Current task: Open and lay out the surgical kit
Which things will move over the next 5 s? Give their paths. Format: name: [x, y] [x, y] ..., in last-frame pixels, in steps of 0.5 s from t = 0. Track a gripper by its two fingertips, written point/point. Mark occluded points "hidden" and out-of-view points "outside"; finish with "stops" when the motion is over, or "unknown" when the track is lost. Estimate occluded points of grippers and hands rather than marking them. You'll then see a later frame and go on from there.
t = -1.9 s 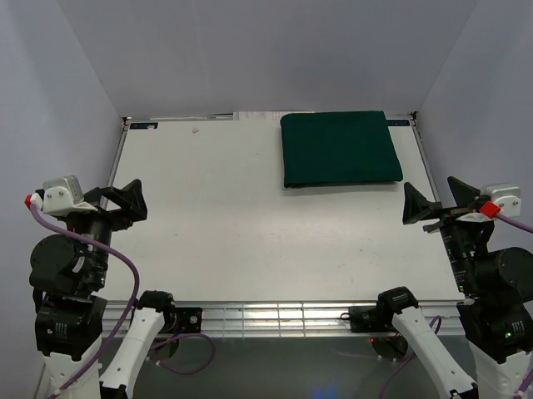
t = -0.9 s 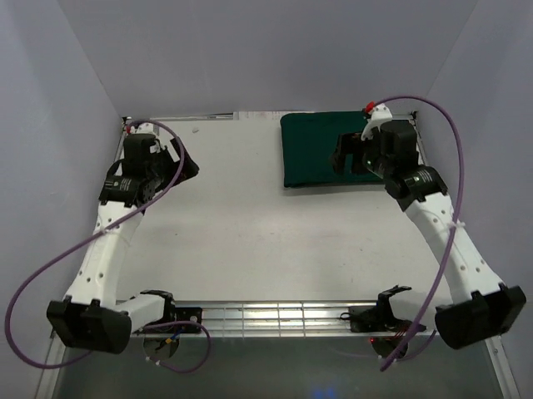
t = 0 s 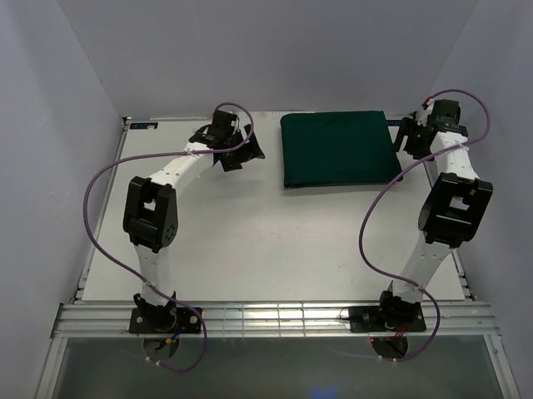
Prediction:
dark green surgical cloth: [339, 149] [339, 149] [339, 149] [340, 149] [339, 150] [331, 155] [302, 174] [284, 187] [284, 190] [280, 190] [276, 192]
robot's left gripper: [242, 167]/[264, 157] [267, 164]/[287, 155] [276, 166]/[296, 157] [280, 166]/[298, 158] [289, 163]/[294, 161] [278, 167]/[283, 166] [238, 195]/[242, 193] [227, 206]/[231, 205] [227, 208]/[231, 206] [225, 207]/[229, 206] [217, 211]/[222, 210]
robot's right gripper: [392, 149]/[414, 156] [386, 155]/[401, 160] [389, 158]/[396, 161] [391, 159]/[392, 159] [390, 159]/[392, 159] [381, 166]/[383, 166] [343, 185]/[345, 185] [336, 202]/[338, 202] [336, 201]/[338, 202] [335, 201]/[337, 202] [329, 204]/[330, 204]

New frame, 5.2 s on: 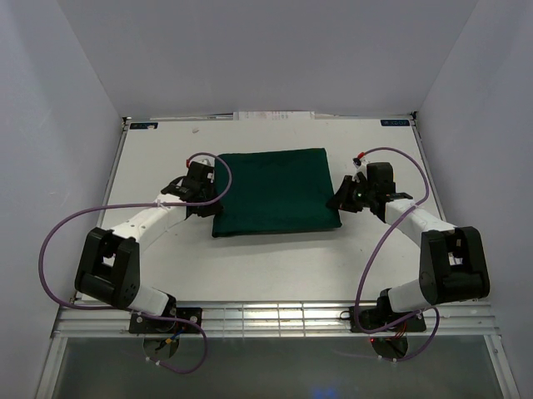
robot's left gripper: [217, 212]/[221, 211] [202, 192]/[229, 185] [265, 179]/[295, 185] [331, 210]/[352, 230] [334, 206]/[349, 223] [334, 210]/[346, 225] [331, 214]/[341, 229] [337, 215]/[341, 223] [342, 209]/[349, 220] [341, 211]/[349, 222] [338, 212]/[346, 223]
robot's right gripper: [328, 204]/[330, 204] [322, 194]/[343, 199] [373, 187]/[400, 196] [395, 216]/[423, 229] [392, 218]/[420, 231] [391, 218]/[418, 231] [389, 216]/[416, 229] [390, 214]/[416, 227] [387, 212]/[414, 226] stops

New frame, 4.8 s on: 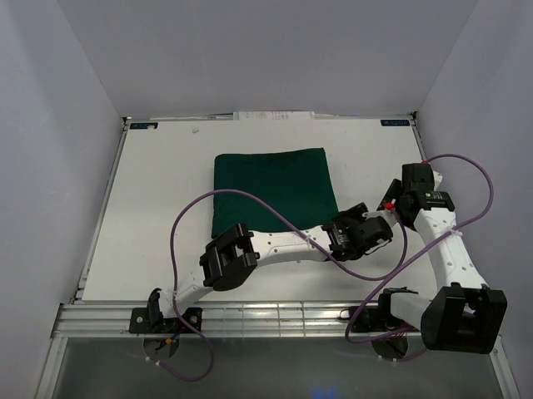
dark green surgical cloth: [274, 194] [274, 194] [274, 194] [274, 193] [274, 188] [240, 191] [229, 193] [224, 195] stops
robot's left gripper: [339, 212]/[347, 222] [333, 214]/[340, 224] [335, 216]/[336, 218] [309, 178]/[310, 179] [223, 149]/[224, 150] [117, 162]/[118, 162] [92, 181]/[93, 182] [82, 200]/[85, 201] [71, 188]/[95, 183] [125, 191]/[149, 172] [133, 200]/[156, 180]
robot's right gripper: [386, 213]/[412, 226] [386, 213]/[412, 226] [386, 212]/[412, 226] [385, 210]/[412, 224] [379, 206]/[405, 219] [354, 209]/[381, 217] [342, 212]/[367, 218] [338, 213]/[364, 217] [318, 207]/[343, 203] [247, 230]/[263, 207] [224, 241]/[233, 214]

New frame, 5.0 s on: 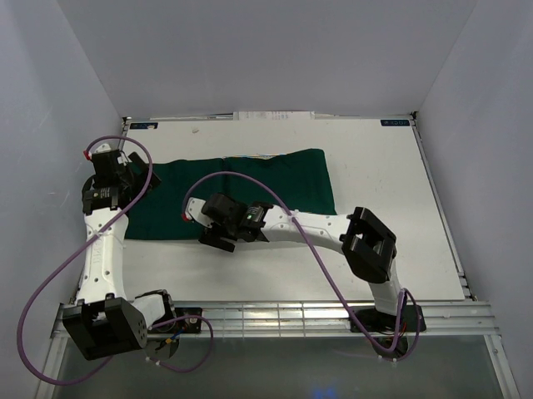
dark green surgical cloth: [221, 197] [221, 197] [221, 197] [221, 197] [221, 197] [221, 196] [233, 195] [264, 193] [277, 195] stops
robot's left gripper: [133, 200]/[156, 180] [135, 200]/[158, 181] [135, 200]/[159, 181] [135, 199]/[158, 180] [135, 199]/[158, 180] [135, 198]/[158, 179] [137, 203]/[160, 184] [141, 210]/[164, 191] [144, 215]/[167, 197] [140, 206]/[163, 188] [139, 178]/[159, 160]
robot's right gripper: [223, 240]/[232, 213] [221, 233]/[226, 217] [224, 225]/[224, 224] [223, 230]/[225, 221] [225, 226]/[226, 222] [229, 218]/[230, 218] [329, 154]/[329, 154] [460, 183]/[461, 183] [450, 197]/[468, 197] [422, 176]/[447, 187] [388, 170]/[408, 185]

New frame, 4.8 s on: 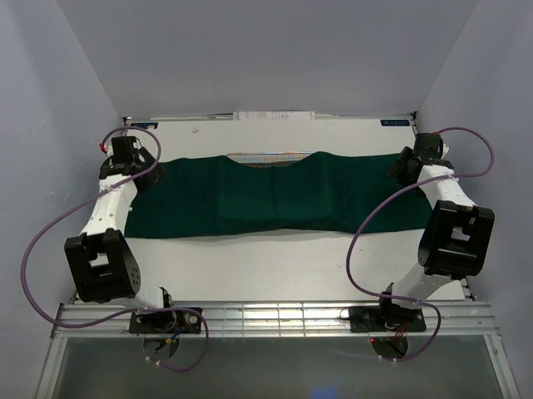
robot's left gripper: [139, 195]/[160, 177] [148, 166]/[165, 147] [174, 158]/[192, 142] [173, 169]/[192, 157] [173, 170]/[191, 160] [175, 168]/[190, 160] [178, 168]/[191, 160] [180, 170]/[191, 164] [181, 172]/[193, 166] [179, 171]/[191, 164] [180, 171]/[188, 166]
robot's right gripper: [393, 177]/[414, 191] [382, 163]/[402, 176] [378, 158]/[401, 167] [375, 159]/[399, 166] stops

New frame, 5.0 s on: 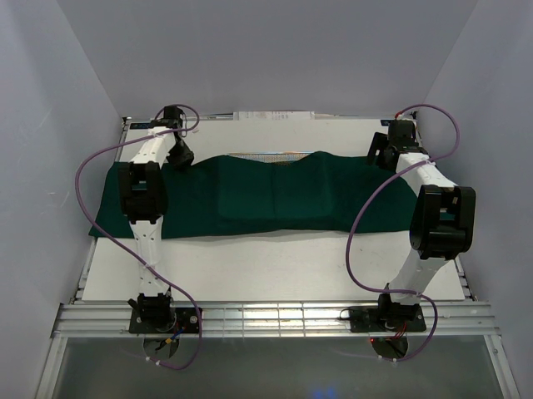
robot's left gripper: [179, 171]/[188, 166] [181, 170]/[188, 166] [181, 166]/[191, 159] [179, 164]/[193, 156] [181, 165]/[191, 158] [184, 166]/[187, 164] stops
robot's right gripper: [372, 161]/[396, 167] [371, 161]/[395, 167] [370, 161]/[394, 167] [368, 162]/[392, 168] [365, 163]/[389, 168] [363, 163]/[388, 168] [351, 149]/[374, 156] [329, 147]/[350, 155] [326, 150]/[341, 156] [337, 153]/[343, 155] [344, 160]/[349, 162]

